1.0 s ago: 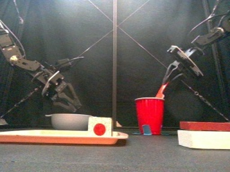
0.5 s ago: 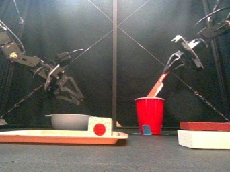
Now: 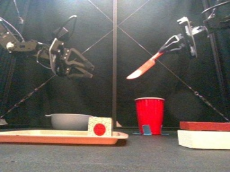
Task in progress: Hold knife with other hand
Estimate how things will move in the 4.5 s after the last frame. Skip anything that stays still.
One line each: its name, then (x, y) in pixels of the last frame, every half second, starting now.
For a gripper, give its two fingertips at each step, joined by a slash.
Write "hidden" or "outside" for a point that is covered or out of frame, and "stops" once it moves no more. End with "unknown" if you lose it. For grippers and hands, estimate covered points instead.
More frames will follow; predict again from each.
red plastic knife: (145, 67) (137, 46) (139, 39) (140, 40) (140, 40) (140, 41) (140, 40) (138, 39) (137, 42) (136, 45)
robot's left gripper: (90, 73)/(92, 65) (96, 57)/(97, 45) (106, 47)/(105, 32) (115, 45)/(115, 30) (116, 51)/(118, 37) (118, 47)/(119, 38) (119, 45)/(119, 42) (113, 40)/(114, 37) (109, 38)/(109, 35) (108, 39)/(108, 36)
robot's right gripper: (161, 48)/(162, 51) (157, 31)/(157, 34) (164, 21)/(163, 24) (164, 23)/(162, 26) (164, 23)/(162, 27) (164, 23)/(162, 27) (164, 23)/(162, 26) (164, 26)/(163, 29) (166, 35)/(164, 38) (166, 40)/(164, 44)

